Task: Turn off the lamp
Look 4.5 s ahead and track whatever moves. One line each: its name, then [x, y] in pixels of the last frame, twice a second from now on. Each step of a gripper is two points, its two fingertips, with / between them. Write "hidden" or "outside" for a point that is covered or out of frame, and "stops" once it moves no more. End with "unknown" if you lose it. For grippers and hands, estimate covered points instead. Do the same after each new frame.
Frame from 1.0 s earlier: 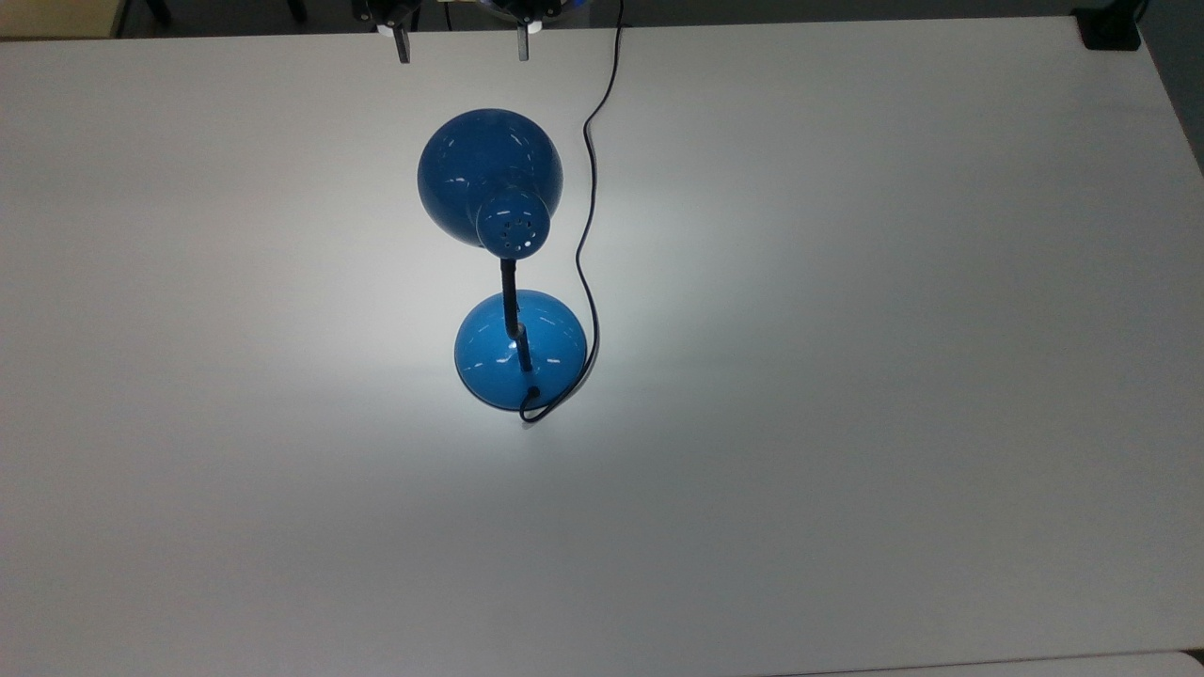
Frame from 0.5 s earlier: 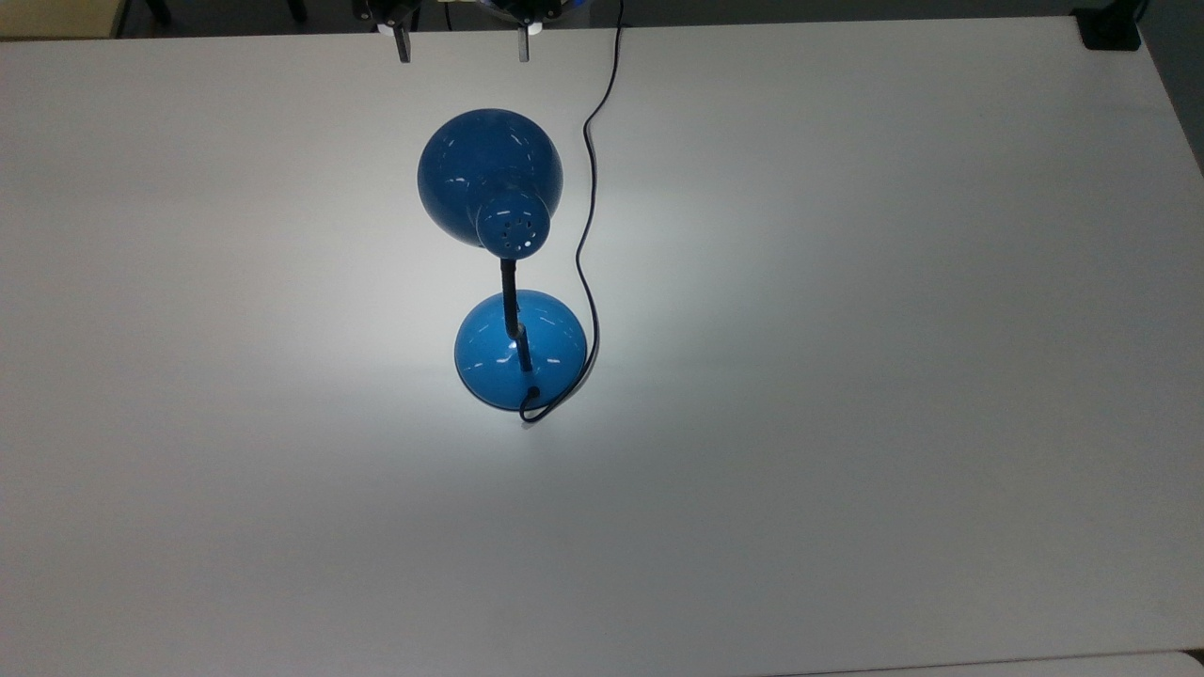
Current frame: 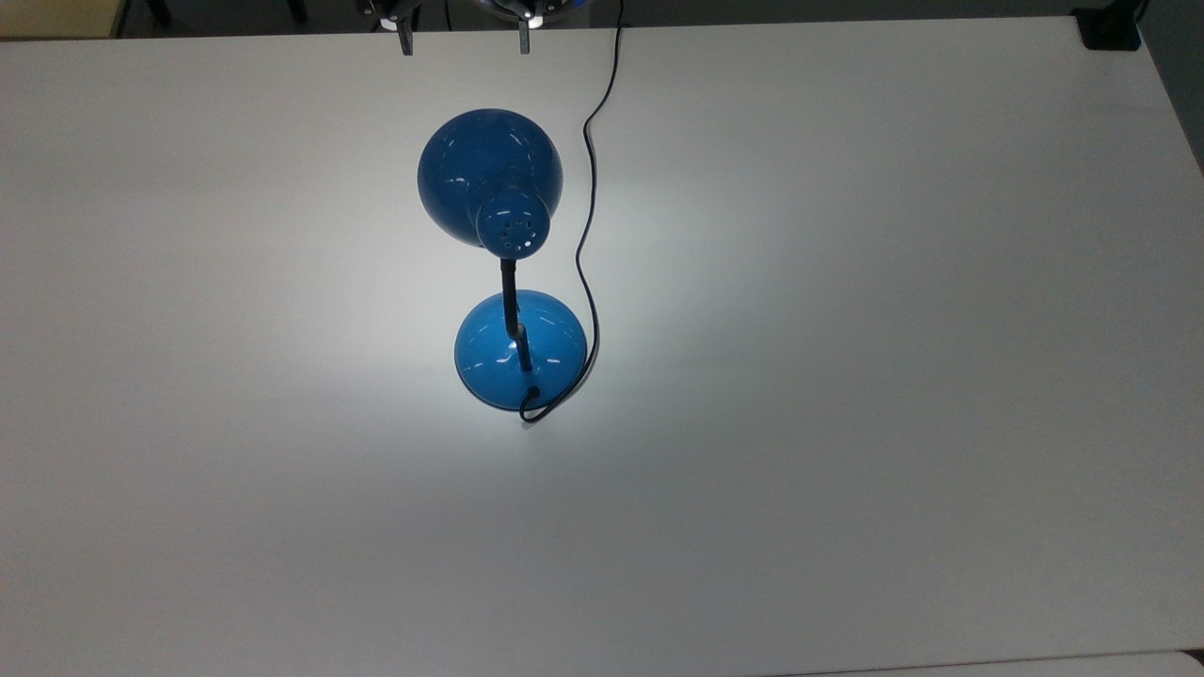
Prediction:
gripper: [415, 49]/[517, 47] [406, 85]/[497, 61] [460, 162]/[484, 156] [482, 231]/[482, 231] [491, 275]/[492, 275] [499, 294]/[500, 294] [504, 300]/[505, 300] [505, 302]/[506, 302] [508, 254]/[509, 254] [466, 122]/[497, 120]

